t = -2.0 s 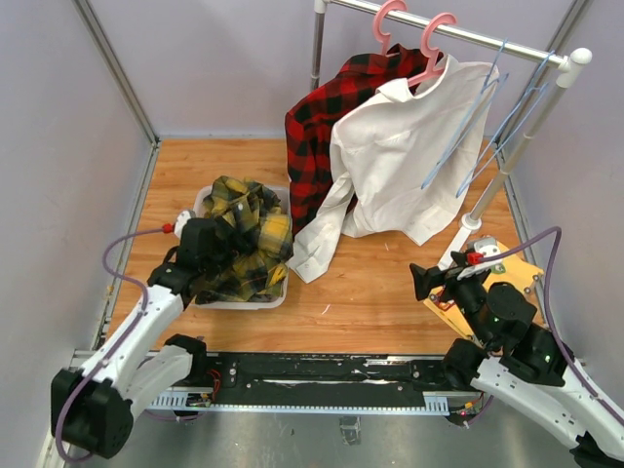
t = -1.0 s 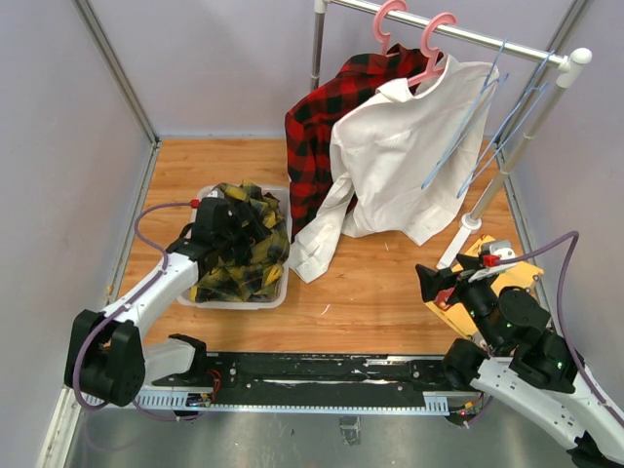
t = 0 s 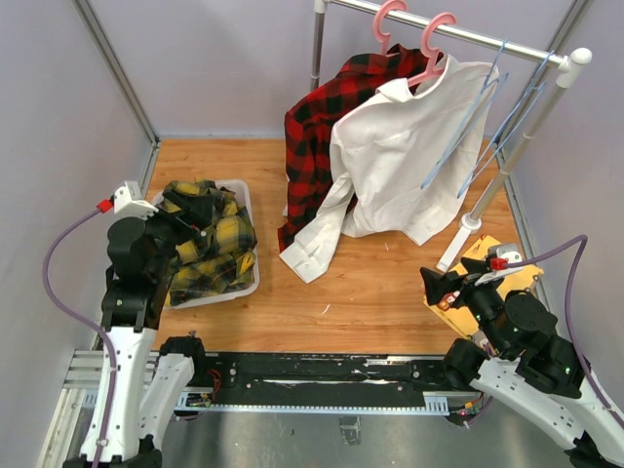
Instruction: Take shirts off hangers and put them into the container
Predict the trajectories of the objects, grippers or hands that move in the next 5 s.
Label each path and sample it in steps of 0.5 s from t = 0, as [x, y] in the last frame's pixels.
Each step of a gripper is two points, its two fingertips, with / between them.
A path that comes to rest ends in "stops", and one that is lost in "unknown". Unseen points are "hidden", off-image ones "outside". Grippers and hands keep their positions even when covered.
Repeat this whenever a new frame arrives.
white plastic bin: [204, 245] [204, 245] [204, 245] [204, 245] [198, 244] [191, 243] stops
yellow plaid shirt: [207, 240] [207, 240] [207, 240] [207, 240] [200, 239] [194, 238] stops
pink plastic hanger: [425, 83] [425, 83] [425, 83] [425, 83] [425, 83] [425, 83] [425, 83] [425, 83] [425, 83] [432, 84] [440, 86]
robot's left gripper: [186, 211]/[212, 195] [223, 199]/[242, 196] [282, 197]/[302, 203] [317, 201]/[341, 212] [278, 265]/[309, 264] [243, 260]/[276, 255] [279, 207]/[303, 218] [321, 148]/[346, 167] [339, 114]/[365, 127] [366, 135]/[369, 136] [378, 138]/[379, 139]

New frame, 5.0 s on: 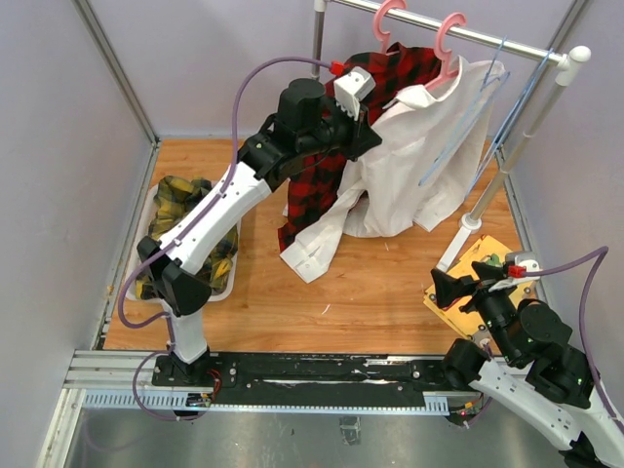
white shirt: [409, 166] [398, 158] [393, 158] [371, 197] [364, 232] [365, 259] [367, 269] [368, 268] [368, 267] [365, 269] [363, 272]
pink plastic hanger: [441, 86] [420, 75] [408, 77] [365, 151] [355, 216] [363, 259] [369, 272] [369, 269] [369, 267] [366, 271] [363, 276]
robot's left gripper: [378, 136]/[379, 138] [358, 131]/[360, 132] [354, 130]/[355, 131] [307, 211]/[308, 212] [291, 261]/[292, 262] [294, 294]/[295, 295] [297, 303]/[297, 304] [296, 301]/[296, 302] [297, 302]/[298, 303] [298, 288]/[306, 306] [318, 293]/[327, 304]
robot's right gripper: [434, 268]/[472, 261] [435, 267]/[473, 261] [435, 269]/[474, 263] [436, 268]/[474, 262] [419, 268]/[454, 256] [382, 265]/[406, 248] [361, 261]/[380, 250] [366, 257]/[377, 251] [366, 254]/[372, 251] [368, 255]/[373, 252] [362, 262]/[367, 258]

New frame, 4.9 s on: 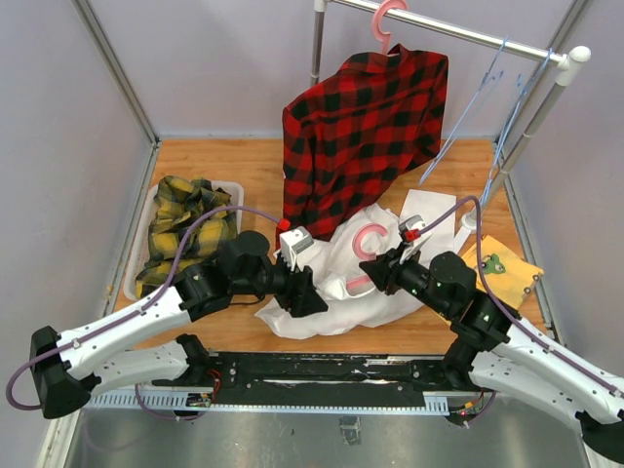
pink plastic hanger: [363, 276] [365, 275] [381, 270] [400, 267] [403, 269] [398, 273] [388, 279] [378, 282] [364, 273] [356, 267] [349, 262]
robot's left gripper: [316, 292]/[328, 307] [319, 292]/[321, 295] [308, 289]/[309, 289] [300, 287]/[300, 287] [294, 291]/[295, 292] [284, 276]/[305, 291] [298, 284]/[316, 301] [308, 304]/[311, 308] [303, 304]/[304, 305] [299, 302]/[300, 302] [293, 299]/[294, 300]
robot's right gripper: [362, 262]/[367, 258] [366, 260]/[371, 256] [381, 255]/[387, 253] [402, 250]/[408, 250] [413, 247]/[418, 248] [405, 249]/[410, 249] [388, 255]/[393, 253] [384, 258]/[389, 255] [380, 264]/[408, 249] [370, 270]/[402, 255] [394, 253]/[395, 253]

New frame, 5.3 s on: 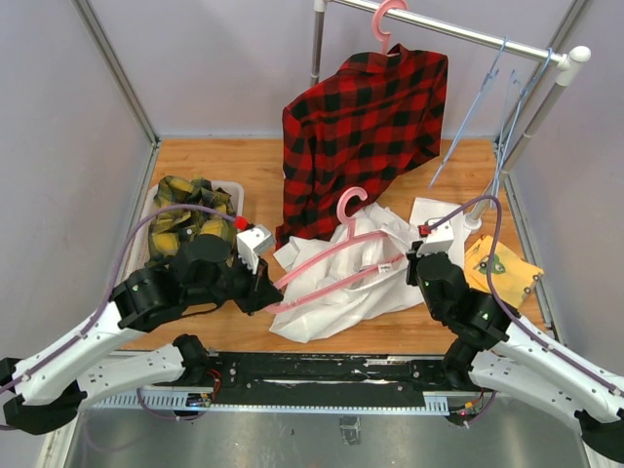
pink plastic hanger: [344, 258] [327, 251] [314, 243] [334, 251] [360, 262] [351, 249] [333, 237] [339, 251] [339, 252] [343, 256] [349, 264]
robot's left gripper: [282, 293]/[283, 294] [251, 292]/[252, 293] [244, 285]/[245, 286] [257, 283]/[258, 284] [305, 297]/[306, 297] [300, 291]/[300, 291] [277, 281]/[278, 282] [283, 291]/[284, 291] [282, 291]/[283, 292] [284, 294]/[284, 295] [287, 298]/[288, 299]
robot's right gripper: [411, 251]/[412, 251] [419, 252]/[421, 252] [403, 255]/[405, 255] [405, 256]/[406, 255] [382, 263]/[383, 262] [389, 260]/[391, 260] [400, 256]/[424, 250] [384, 253]/[411, 247] [374, 251]/[396, 248] [382, 248]/[400, 253] [388, 250]/[402, 253]

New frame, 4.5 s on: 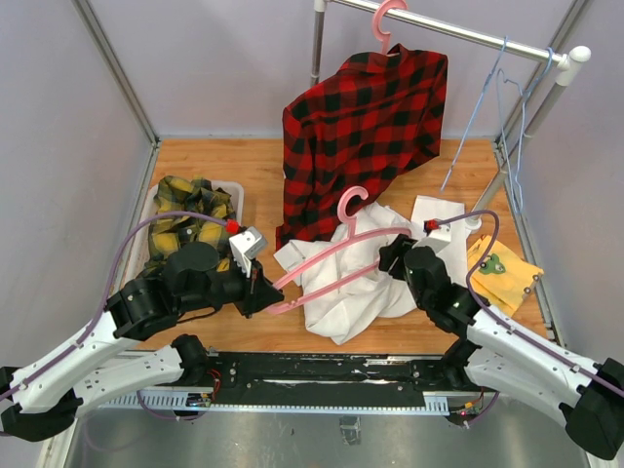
pink plastic hanger: [343, 256] [349, 264] [344, 261] [338, 255] [332, 253] [322, 241] [309, 221] [327, 212] [361, 184] [389, 156] [417, 128]
robot's left gripper: [284, 295]/[285, 296] [287, 298]/[288, 299] [285, 297]/[285, 298] [280, 288]/[281, 289] [273, 289]/[274, 290] [272, 293]/[273, 293] [254, 273]/[255, 274] [265, 270]/[266, 271] [306, 231]/[307, 232] [344, 179]/[345, 180] [393, 138]/[395, 139]
robot's right gripper: [382, 248]/[400, 253] [389, 250]/[403, 253] [395, 252]/[396, 252] [385, 247]/[386, 247] [387, 246]/[388, 246] [400, 243]/[401, 244] [406, 246]/[427, 249] [435, 245]/[457, 250] [431, 250]/[461, 254] [411, 258]/[445, 251] [413, 261]/[447, 253]

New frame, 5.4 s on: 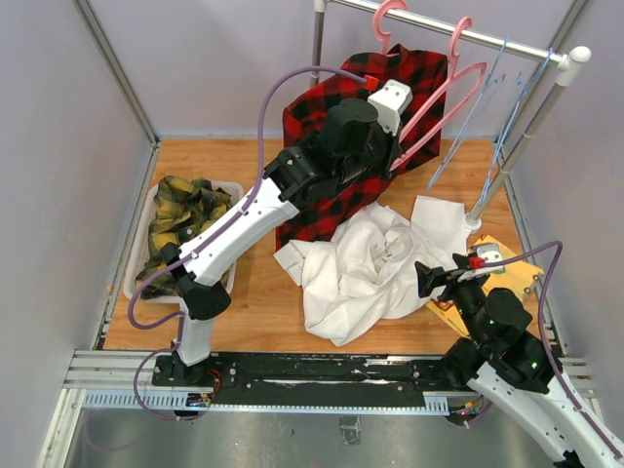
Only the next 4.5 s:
white shirt: [371, 268] [371, 268] [371, 268] [371, 268] [370, 268] [367, 273] [349, 291] [319, 281] [321, 290] [332, 296]
robot's left gripper: [398, 149]/[399, 150] [374, 168]/[404, 189] [333, 224]/[355, 252] [359, 259]/[383, 282] [378, 257]/[404, 276] [366, 275]/[385, 289] [337, 301]/[338, 302] [280, 249]/[281, 250] [353, 273]/[354, 274] [360, 271]/[387, 290]
robot's right gripper: [417, 261]/[452, 253] [419, 261]/[454, 254] [422, 259]/[458, 253] [427, 259]/[464, 255] [431, 259]/[469, 257] stops

